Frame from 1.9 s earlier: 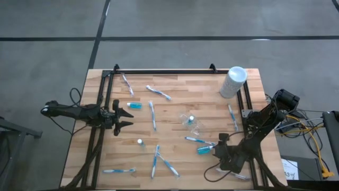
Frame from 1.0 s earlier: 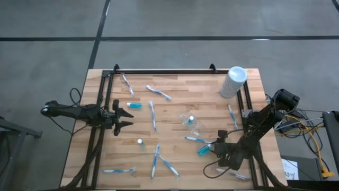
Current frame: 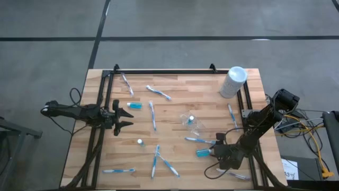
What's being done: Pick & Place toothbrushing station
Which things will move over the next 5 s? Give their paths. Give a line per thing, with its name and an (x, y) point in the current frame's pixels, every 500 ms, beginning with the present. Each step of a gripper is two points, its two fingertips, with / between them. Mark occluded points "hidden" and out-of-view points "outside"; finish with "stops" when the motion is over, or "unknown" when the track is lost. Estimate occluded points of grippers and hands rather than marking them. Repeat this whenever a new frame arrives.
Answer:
small blue mouthwash bottle with white cap: (204, 152) (204, 153) (204, 153) (205, 151) (208, 144) (207, 134) (202, 125) (195, 122) (194, 121) stops
robot's right gripper: (210, 155)/(209, 149) (211, 154)/(210, 150) (210, 154)/(210, 151) (212, 152)/(211, 149) (216, 146)/(216, 142) (218, 134)/(218, 131) (210, 127)/(210, 124) (206, 122)/(206, 118) stops

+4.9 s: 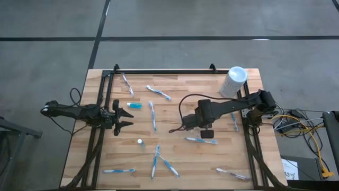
small blue mouthwash bottle with white cap: (193, 121) (193, 119) (194, 115) (193, 114) (191, 115) (190, 115) (185, 113) (183, 112) stops
robot's left gripper: (134, 117)/(134, 124) (134, 117)/(134, 124) (134, 117)/(134, 124) (134, 117)/(134, 124) (134, 116)/(134, 122) (129, 111)/(127, 119) (124, 107)/(121, 113) (129, 101)/(127, 106) (132, 100)/(132, 105) (146, 100)/(146, 105) (159, 106)/(161, 108)
robot's right gripper: (205, 121)/(205, 118) (203, 120)/(203, 117) (202, 117)/(202, 113) (201, 115)/(201, 112) (200, 117)/(200, 114) (199, 116)/(198, 112) (195, 115)/(194, 112) (192, 114)/(191, 110) stops

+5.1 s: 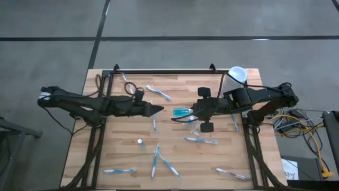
robot's left gripper: (161, 106)/(163, 106) (169, 106)/(169, 104) (174, 110)/(174, 109) (175, 113)/(176, 111) (175, 113)/(176, 111) (175, 112)/(176, 111) stops
robot's right gripper: (192, 113)/(191, 110) (192, 113)/(191, 109) (191, 113)/(190, 109) (190, 113)/(190, 109) (189, 113)/(189, 109) (189, 113)/(189, 109) (189, 114)/(189, 109) (189, 115)/(189, 107) (190, 115)/(190, 106) (194, 114)/(194, 104) (196, 113)/(196, 104)

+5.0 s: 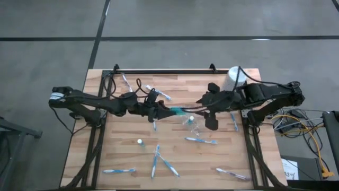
small blue mouthwash bottle with white cap: (180, 111) (178, 111) (173, 109) (172, 108) (173, 107) stops
robot's left gripper: (175, 110)/(175, 111) (175, 110)/(174, 112) (168, 108)/(166, 110) (171, 108)/(169, 110) (170, 106)/(168, 107) stops
robot's right gripper: (196, 113)/(196, 104) (192, 122)/(192, 113) (191, 116)/(192, 106) (184, 116)/(184, 108) (183, 110)/(185, 102) (183, 105)/(185, 97) (182, 108)/(184, 99) (175, 108)/(177, 100) (174, 106)/(177, 97) (179, 104)/(181, 97) (179, 103)/(180, 99)

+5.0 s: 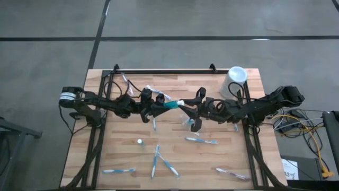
small blue mouthwash bottle with white cap: (173, 105) (173, 104) (174, 103) (174, 103) (174, 103) (174, 102) (174, 103) (173, 103) (173, 103) (177, 104) (188, 107)
robot's left gripper: (171, 105)/(169, 107) (172, 105)/(170, 107) (173, 105)/(171, 107) (173, 104)/(171, 106) (173, 104)/(171, 106) (174, 105)/(172, 106) (174, 106)/(172, 107) (174, 107)/(171, 109) (175, 107)/(170, 110) (176, 111)/(173, 114) (170, 109)/(167, 113)
robot's right gripper: (179, 103)/(180, 99) (179, 103)/(180, 99) (179, 103)/(180, 99) (179, 103)/(180, 99) (179, 103)/(180, 99) (179, 103)/(180, 99) (179, 103)/(180, 99) (179, 103)/(180, 99) (179, 103)/(180, 99) (181, 104)/(182, 100) (193, 105)/(193, 101)

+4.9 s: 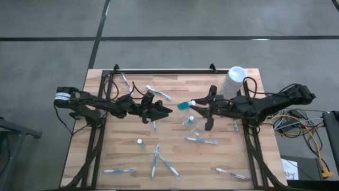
small blue mouthwash bottle with white cap: (186, 106) (194, 111) (194, 116) (192, 120) (194, 121) (194, 124) stops
robot's left gripper: (172, 110)/(168, 113) (166, 107)/(164, 110) (165, 105)/(164, 108) (165, 105)/(164, 107) (165, 105)/(164, 107) (165, 105)/(164, 107) (165, 105)/(164, 107) (165, 105)/(164, 107) (165, 105)/(164, 107) (166, 110)/(164, 111) (165, 110)/(164, 111)
robot's right gripper: (190, 105)/(191, 101) (198, 110)/(198, 107) (195, 114)/(196, 111) (193, 118)/(194, 115) (194, 119)/(195, 116) (194, 121)/(195, 118) (193, 122)/(196, 118) (194, 122)/(196, 118) (193, 114)/(194, 110) (196, 109)/(197, 105) (196, 109)/(197, 105)

